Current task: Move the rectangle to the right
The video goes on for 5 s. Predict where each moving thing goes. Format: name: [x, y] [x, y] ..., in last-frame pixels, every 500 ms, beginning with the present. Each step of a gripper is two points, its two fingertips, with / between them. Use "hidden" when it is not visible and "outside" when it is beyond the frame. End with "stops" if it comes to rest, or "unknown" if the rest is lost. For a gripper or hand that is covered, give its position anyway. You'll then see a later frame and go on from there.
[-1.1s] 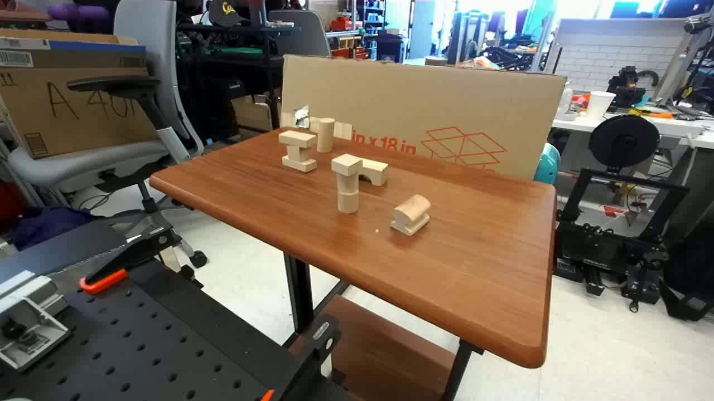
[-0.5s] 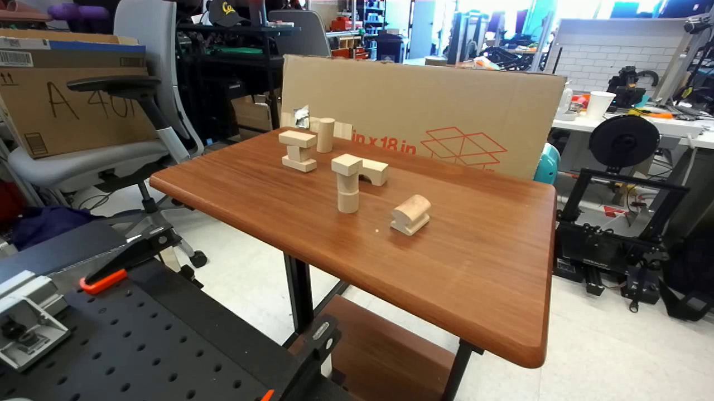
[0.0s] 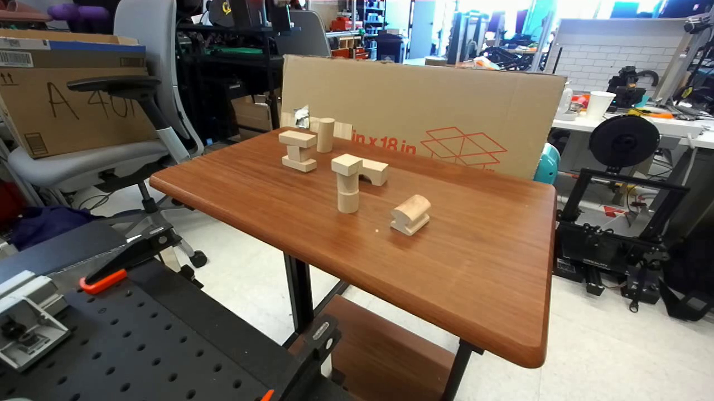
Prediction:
rectangular wooden block: [297, 139] [297, 139] [297, 139] [297, 139] [297, 139] [297, 139] [298, 136] [299, 133] [311, 124] [342, 124] [360, 140]
gripper: [282, 30]/[247, 30] [296, 81]/[256, 73] [308, 108]/[266, 100] [311, 128]/[268, 120] [305, 135]/[264, 126] [314, 136]/[273, 129] [317, 142]/[277, 137] [312, 145]/[284, 141] [323, 129]/[294, 125] [360, 131]/[330, 128] [378, 150]/[347, 146]

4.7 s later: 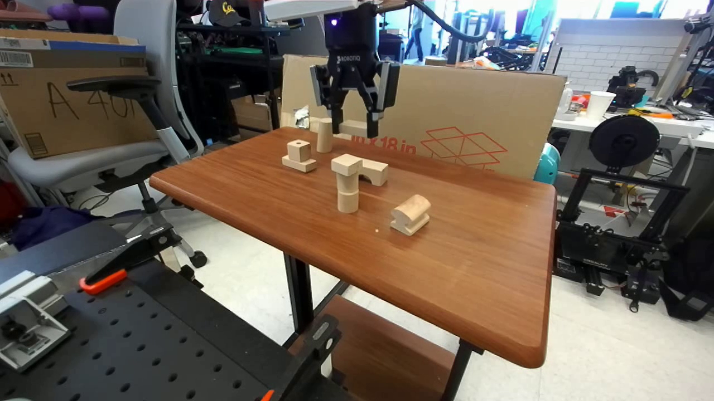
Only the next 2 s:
rectangular wooden block: [354, 128] [363, 146] [364, 153] [364, 158] [366, 159]
gripper: [371, 138]/[340, 134] [380, 156]/[348, 151] [379, 164]/[347, 159] [378, 168]/[345, 163] [377, 154]/[334, 148]

